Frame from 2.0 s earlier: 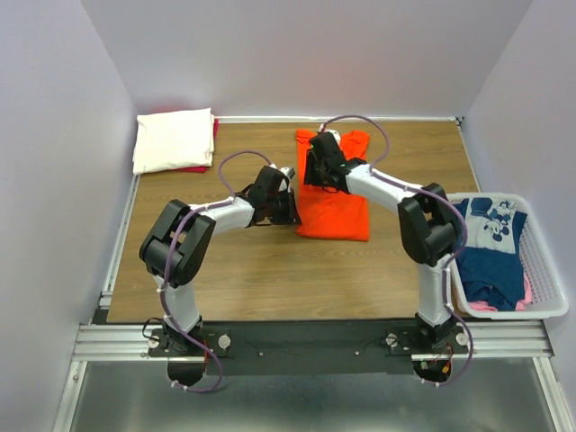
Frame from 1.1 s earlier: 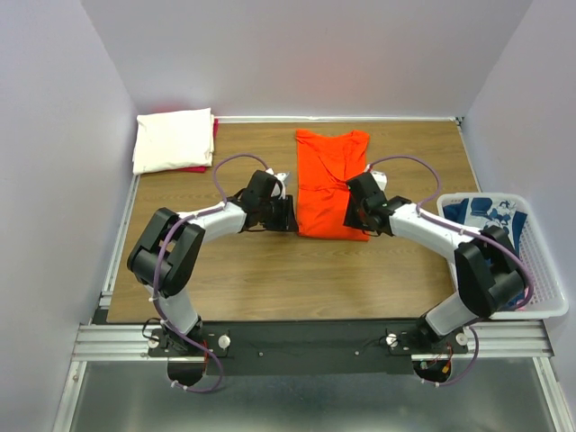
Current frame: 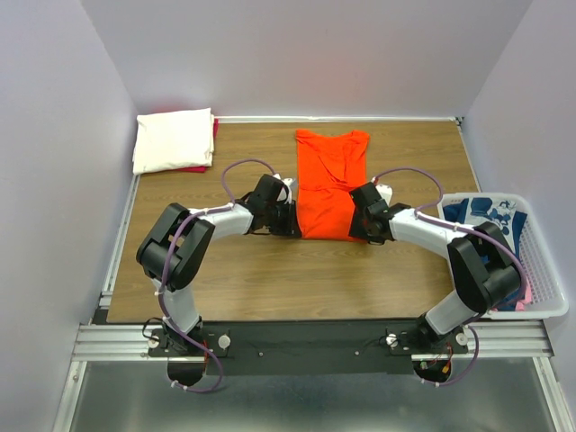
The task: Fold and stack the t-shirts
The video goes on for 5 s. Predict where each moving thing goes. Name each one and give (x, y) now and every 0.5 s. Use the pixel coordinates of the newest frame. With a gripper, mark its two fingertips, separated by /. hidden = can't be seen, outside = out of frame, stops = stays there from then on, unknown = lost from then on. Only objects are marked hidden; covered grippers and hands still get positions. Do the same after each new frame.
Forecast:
robot's left gripper: (299, 234)/(301, 235) (299, 233)/(299, 233) (293, 232)/(300, 233) (297, 217)/(302, 217) (326, 204)/(326, 204) (324, 203)/(324, 203) (314, 194)/(314, 194) (307, 179)/(308, 179) (299, 174)/(299, 174) (292, 173)/(292, 173) (281, 169)/(284, 168)
robot's right gripper: (355, 233)/(368, 237) (365, 234)/(365, 234) (359, 236)/(374, 239) (362, 227)/(376, 230) (349, 197)/(358, 200) (355, 191)/(362, 194) (357, 191)/(364, 193) (357, 189)/(364, 192) (332, 196)/(340, 198) (324, 215)/(334, 216) (322, 217)/(337, 218)

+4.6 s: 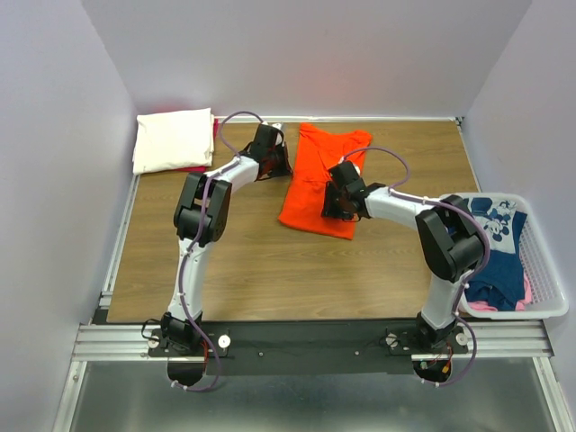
orange t-shirt: (325, 182) (323, 196) (322, 210) (320, 224) (325, 230) (330, 236) (331, 237) (331, 237) (331, 236) (327, 235) (326, 238)
robot's left gripper: (290, 172)/(290, 172) (279, 170)/(282, 170) (267, 219)/(271, 219) (265, 247)/(276, 247) (280, 264)/(290, 264) (290, 275)/(301, 277) (295, 288)/(306, 290) (300, 295)/(308, 296) (304, 298)/(304, 298) (289, 289)/(289, 289) (285, 292)/(285, 292)
robot's right gripper: (324, 215)/(334, 216) (322, 218)/(337, 219) (312, 248)/(328, 244) (313, 266)/(336, 263) (352, 273)/(373, 281) (364, 279)/(385, 290) (370, 285)/(386, 293) (370, 286)/(382, 292) (367, 288)/(371, 290) (357, 292)/(358, 292) (356, 296)/(365, 300)

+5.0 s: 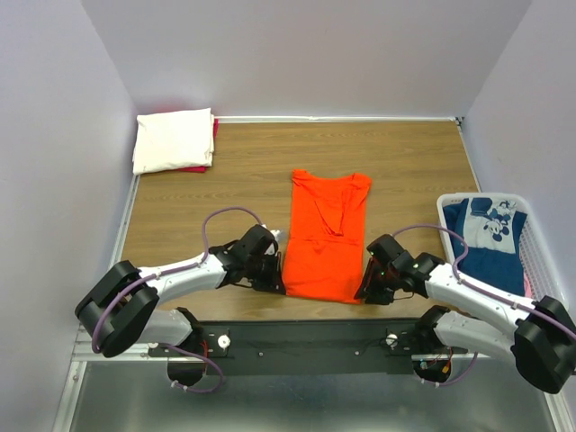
orange t-shirt: (326, 238) (325, 239) (324, 240) (324, 232) (324, 215) (322, 201) (315, 197) (312, 199) (314, 207) (301, 215) (300, 216)
robot's left gripper: (285, 292)/(285, 292) (288, 293)/(288, 293) (292, 305)/(292, 305) (298, 264)/(298, 264) (297, 206)/(297, 206) (293, 176)/(293, 176) (282, 182)/(282, 182) (277, 192)/(277, 192) (274, 205)/(274, 205) (283, 183)/(284, 182) (272, 166)/(277, 165)
robot's right gripper: (356, 296)/(365, 300) (353, 296)/(353, 296) (362, 300)/(362, 300) (364, 260)/(364, 260) (360, 207)/(360, 207) (343, 165)/(350, 167) (341, 169)/(357, 174) (322, 197)/(336, 199) (328, 209)/(342, 212) (296, 236)/(312, 239) (322, 200)/(339, 204)

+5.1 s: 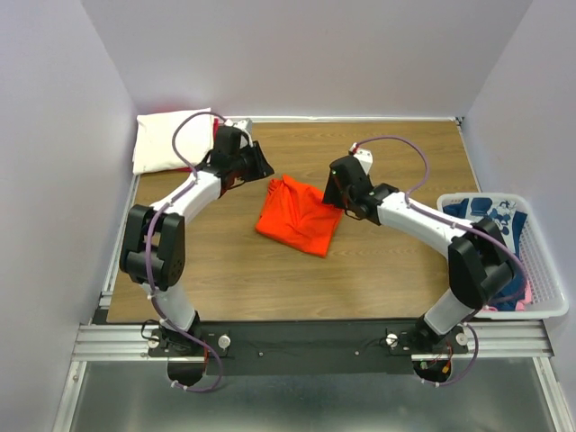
robot's left gripper: (267, 173)/(272, 171) (264, 198)/(271, 197) (270, 190)/(278, 188) (274, 196)/(282, 195) (281, 195)/(281, 195) (278, 188)/(278, 188) (269, 203)/(269, 203) (264, 183)/(270, 182) (282, 188)/(282, 188) (281, 188)/(281, 188) (258, 174)/(271, 172)
robot's right gripper: (326, 196)/(343, 200) (328, 196)/(345, 198) (339, 197)/(345, 198) (343, 197)/(345, 198) (345, 196)/(345, 196) (347, 188)/(347, 188) (345, 192)/(351, 193) (343, 177)/(354, 180) (321, 218)/(331, 219) (327, 232)/(336, 233) (332, 229)/(346, 232)

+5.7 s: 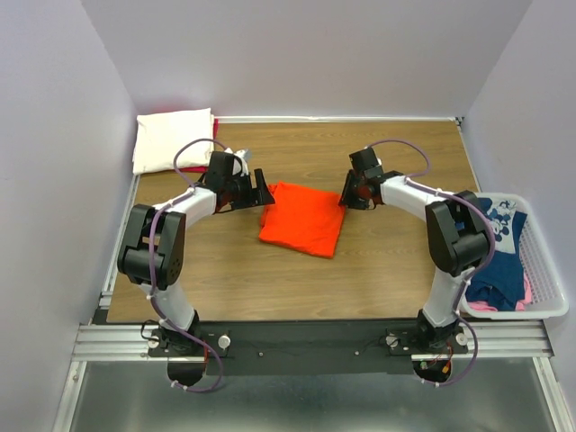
orange t-shirt: (301, 220) (310, 212) (310, 208) (295, 190) (249, 149) (210, 124) (202, 121) (197, 119) (190, 117) (187, 121) (184, 127)
robot's left gripper: (255, 204)/(274, 201) (265, 208)/(281, 205) (289, 208)/(295, 207) (272, 178)/(272, 178) (231, 139)/(231, 139) (196, 111)/(196, 111) (192, 108)/(192, 108) (182, 104)/(182, 104) (174, 105)/(174, 105) (171, 113)/(171, 113) (167, 119)/(167, 119)
robot's right gripper: (341, 203)/(347, 206) (343, 192)/(349, 194) (342, 191)/(347, 193) (339, 182)/(356, 189) (343, 190)/(361, 197) (344, 195)/(362, 201) (344, 196)/(361, 202) (343, 195)/(360, 201) (341, 196)/(358, 202) stops

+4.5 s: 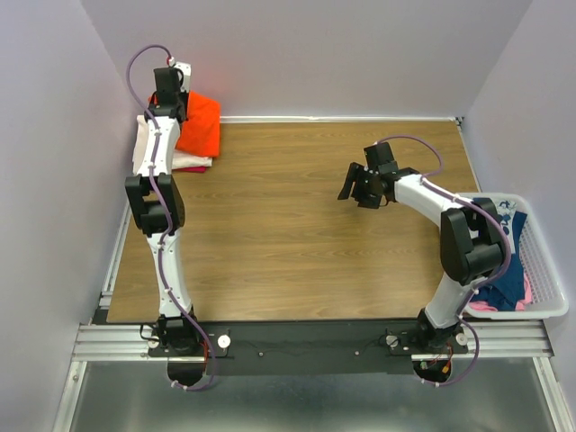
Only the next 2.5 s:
robot's left gripper: (172, 113)/(172, 113) (167, 119)/(167, 119) (146, 114)/(173, 115) (146, 99)/(175, 94) (237, 140)/(267, 140) (257, 164)/(287, 170)
robot's right gripper: (339, 198)/(356, 205) (338, 198)/(355, 205) (338, 199)/(355, 205) (340, 191)/(358, 198) (351, 177)/(370, 184) (374, 186)/(394, 193)

